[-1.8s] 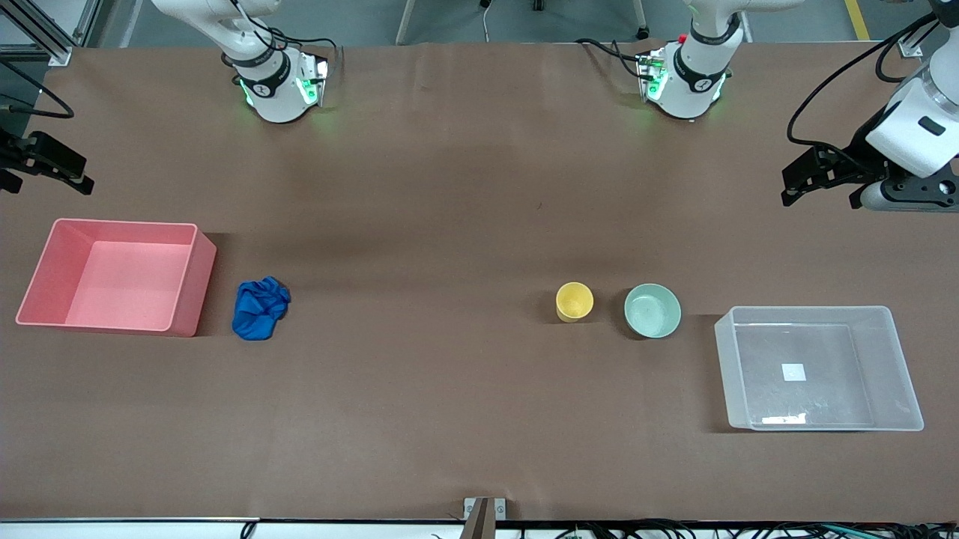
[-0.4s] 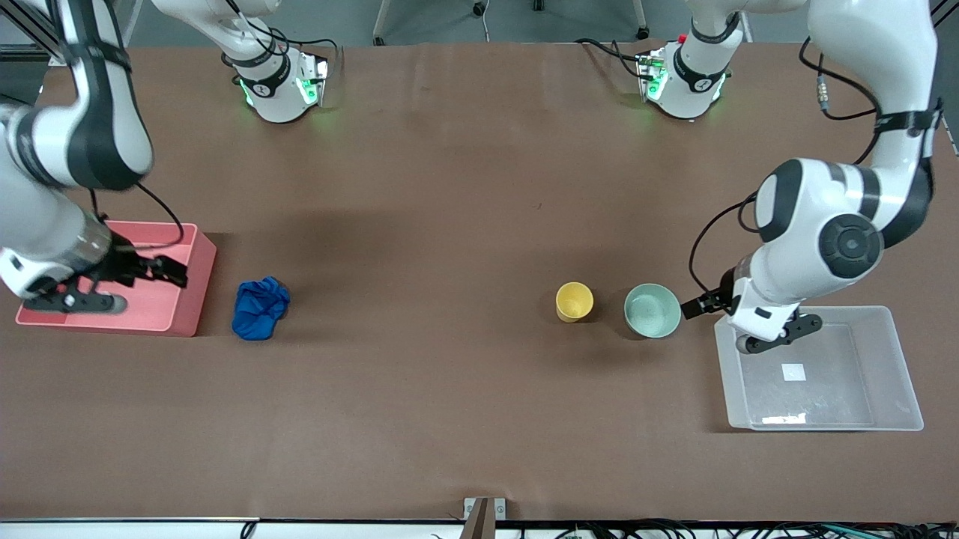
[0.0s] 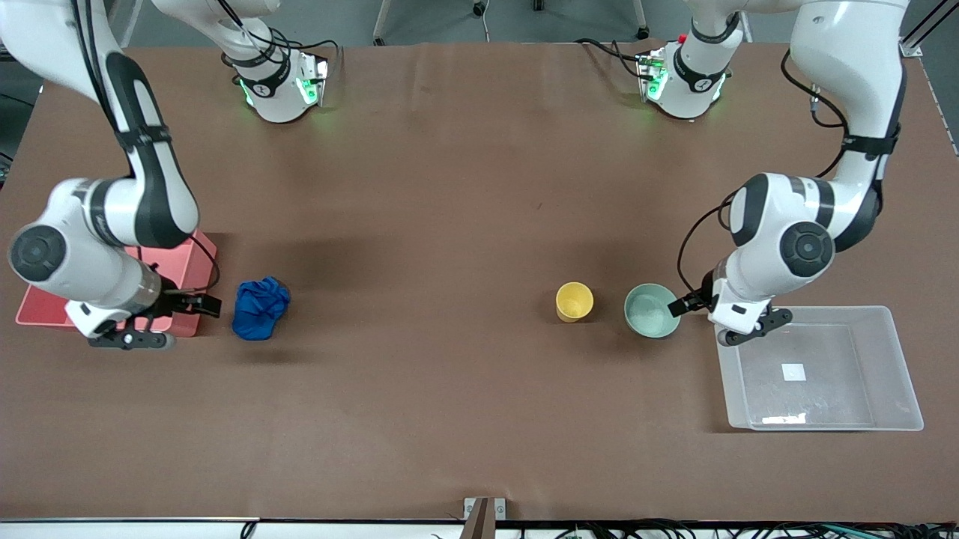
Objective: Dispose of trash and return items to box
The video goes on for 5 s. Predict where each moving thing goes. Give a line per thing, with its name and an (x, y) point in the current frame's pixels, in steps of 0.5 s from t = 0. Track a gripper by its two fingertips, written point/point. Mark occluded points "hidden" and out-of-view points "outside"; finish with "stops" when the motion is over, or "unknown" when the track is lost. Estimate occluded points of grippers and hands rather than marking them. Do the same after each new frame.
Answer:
crumpled blue cloth: (261, 307) (261, 307) (261, 308) (224, 306) (187, 304) (150, 303) stops
mint green bowl: (652, 310) (652, 310) (653, 311) (701, 331) (750, 351) (798, 370) (783, 367) (767, 362) stops
robot's left gripper: (676, 311)/(713, 295) (667, 307)/(691, 297) (672, 307)/(677, 305) (697, 312)/(698, 311) (825, 332)/(826, 331) (826, 362)/(827, 362) (798, 358)/(799, 357) (789, 362)/(809, 355) (774, 356)/(818, 346) (640, 322)/(684, 309) (580, 314)/(617, 299)
robot's right gripper: (173, 313)/(216, 313) (204, 320)/(240, 320) (233, 317)/(239, 317) (203, 304)/(205, 304) (106, 279)/(108, 279) (92, 287)/(102, 286) (24, 303)/(72, 301) outside/(26, 273) outside/(61, 225) (6, 190)/(73, 189) (0, 187)/(69, 185)

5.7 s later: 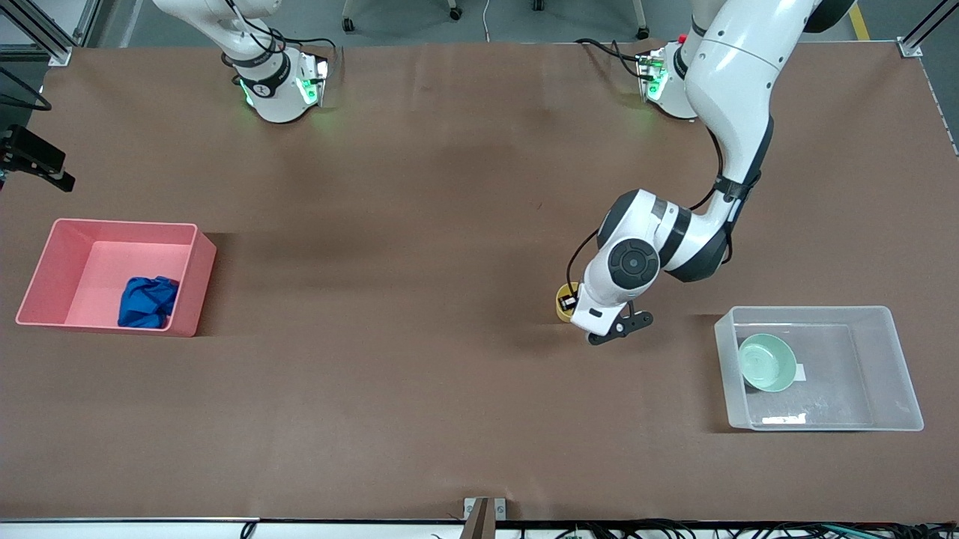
yellow cup: (574, 301) (571, 313) (687, 341) (785, 347) (790, 351) (780, 354) stops
robot's left gripper: (572, 303)/(594, 295) (584, 309)/(585, 309) (704, 338)/(705, 337) (822, 346)/(823, 346) (803, 353)/(804, 353) (785, 354)/(799, 352) (817, 367)/(864, 361) (869, 308)/(933, 303) (860, 225)/(929, 222) (850, 176)/(916, 174) (847, 169)/(913, 167)

